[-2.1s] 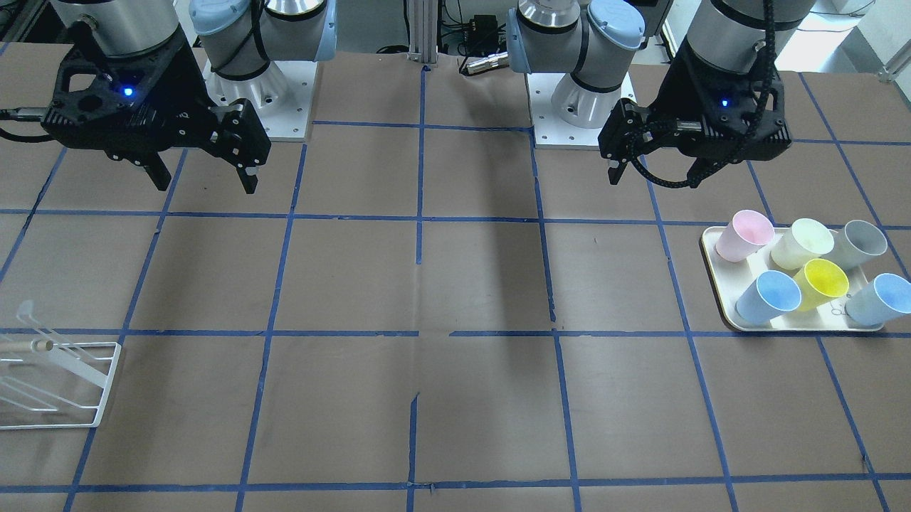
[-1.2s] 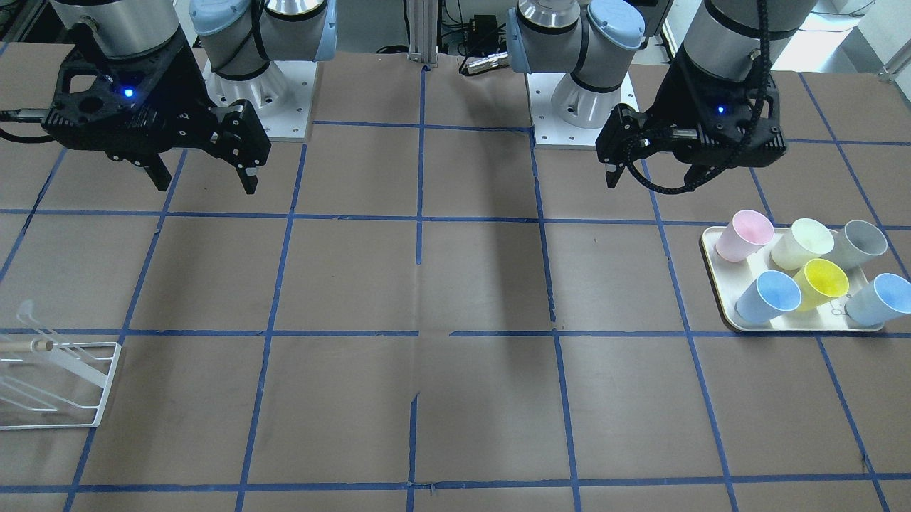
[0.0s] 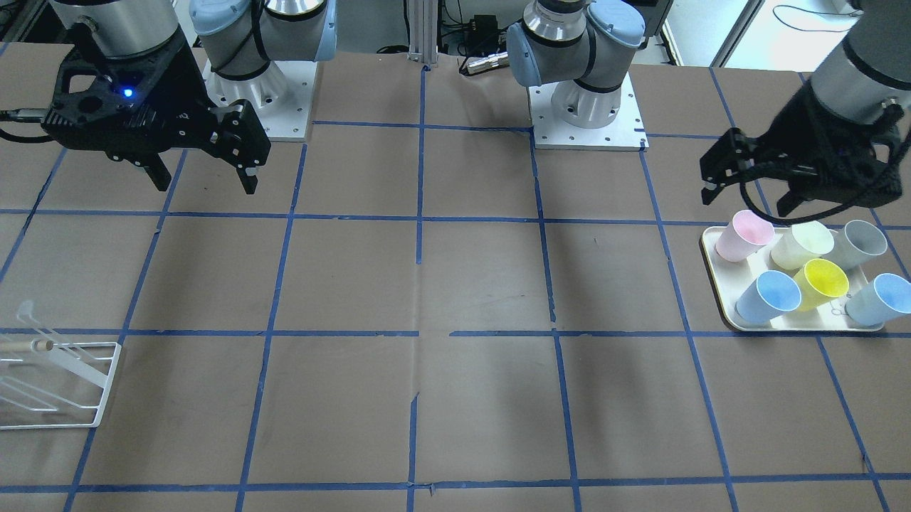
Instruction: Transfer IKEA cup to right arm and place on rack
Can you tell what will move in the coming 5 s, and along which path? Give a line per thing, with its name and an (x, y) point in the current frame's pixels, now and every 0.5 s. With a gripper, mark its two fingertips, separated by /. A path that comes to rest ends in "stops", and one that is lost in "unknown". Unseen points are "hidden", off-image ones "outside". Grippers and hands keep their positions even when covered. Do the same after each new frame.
yellow cup: (820, 282) (820, 282) (820, 282) (820, 282) (820, 282) (820, 282) (820, 282) (819, 282) (817, 282) (822, 274) (830, 264)
robot's left gripper: (773, 211)/(704, 200) (851, 237)/(788, 217) (897, 281)/(840, 254) (906, 307)/(853, 277) (892, 318)/(842, 289) (872, 307)/(826, 280) (868, 306)/(822, 279) (864, 305)/(823, 282) (844, 299)/(828, 289) (840, 292)/(839, 291) (862, 284)/(860, 283)

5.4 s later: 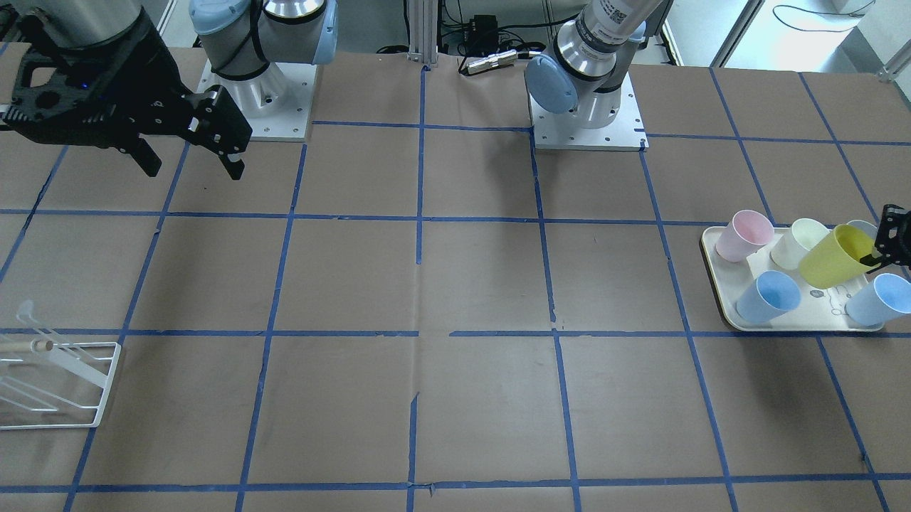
yellow cup: (836, 256) (712, 237) (589, 218) (489, 187) (412, 144) (336, 101) (327, 93) (319, 85) stops
robot's left gripper: (862, 268)/(860, 267) (763, 252)/(762, 251) (602, 237)/(601, 236) (487, 206)/(487, 205) (387, 158)/(387, 156) (347, 125)/(347, 123) (330, 105)/(330, 103) (322, 104)/(322, 102) stops
robot's right gripper: (235, 174)/(160, 172) (208, 152)/(141, 149) (209, 125)/(162, 129) (241, 87)/(210, 92) (256, 77)/(236, 67) (255, 85)/(246, 51) (239, 124)/(234, 74) (243, 123)/(239, 72) (275, 110)/(267, 59) (289, 110)/(280, 59) (293, 110)/(283, 61)

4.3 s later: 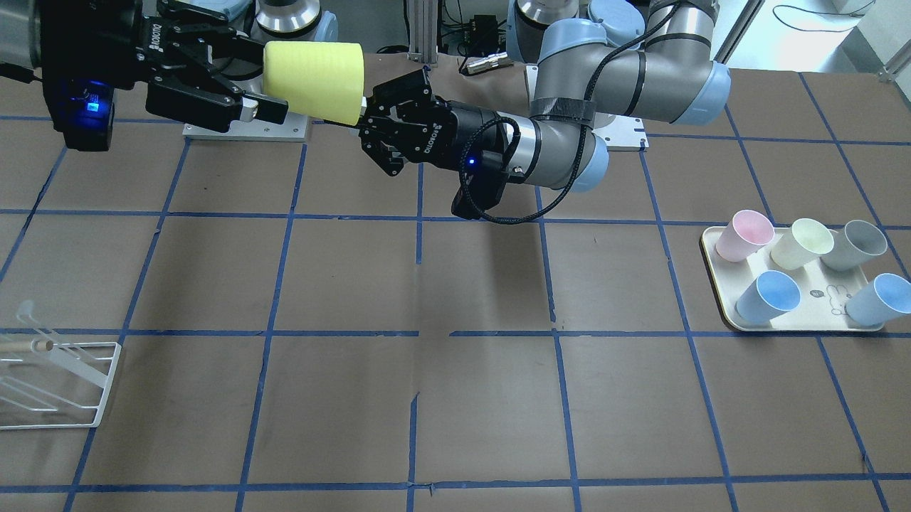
yellow cup: (315, 81) (315, 82) (316, 84) (317, 85) (298, 88) (269, 95) (220, 112) (170, 129) (131, 178) (94, 234) (55, 279)
robot's left gripper: (322, 109)/(322, 107) (322, 109)/(322, 107) (321, 107)/(322, 105) (318, 117)/(323, 95) (325, 126)/(336, 76) (354, 141)/(361, 94) (401, 176)/(396, 134) (472, 204)/(448, 171) (585, 237)/(537, 215) (650, 223)/(586, 212) (642, 205)/(574, 204)
robot's right gripper: (285, 110)/(276, 59) (292, 110)/(282, 59) (297, 107)/(289, 66) (299, 104)/(292, 70) (294, 105)/(287, 71) (240, 111)/(238, 78) (180, 128)/(169, 100) (154, 132)/(127, 108) (169, 200)/(135, 178) (139, 252)/(95, 237) (54, 273)/(2, 266)

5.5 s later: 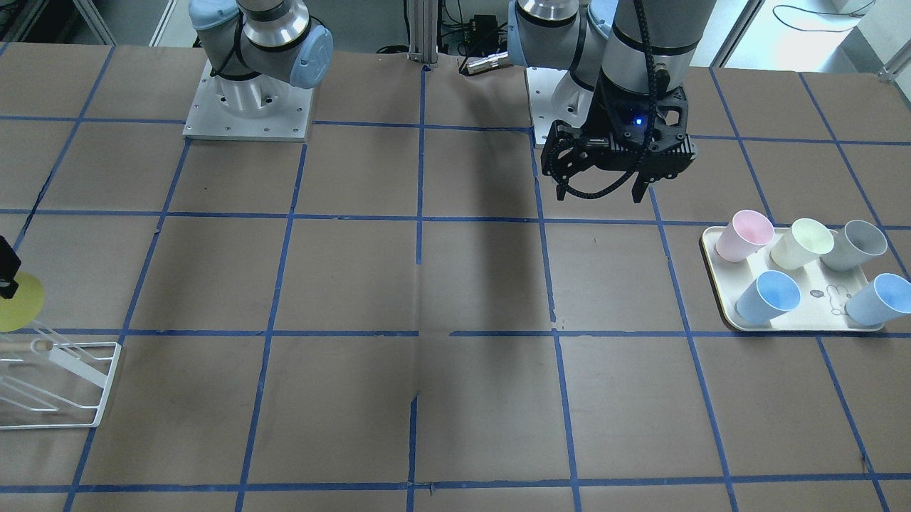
yellow cup: (11, 300) (17, 307) (22, 314) (27, 321) (43, 318) stops
robot's left gripper: (632, 199)/(563, 197) (632, 197)/(563, 194) (633, 197)/(564, 195) (638, 195)/(569, 193) (658, 199)/(586, 190) (670, 199)/(596, 191) stops
robot's right gripper: (10, 292)/outside (25, 301)/outside (33, 307)/outside (38, 317)/outside (46, 318)/outside (36, 301)/outside (34, 224)/outside (78, 180)/(0, 181) (187, 167)/(106, 165) (265, 159)/(187, 159) (270, 160)/(191, 160)

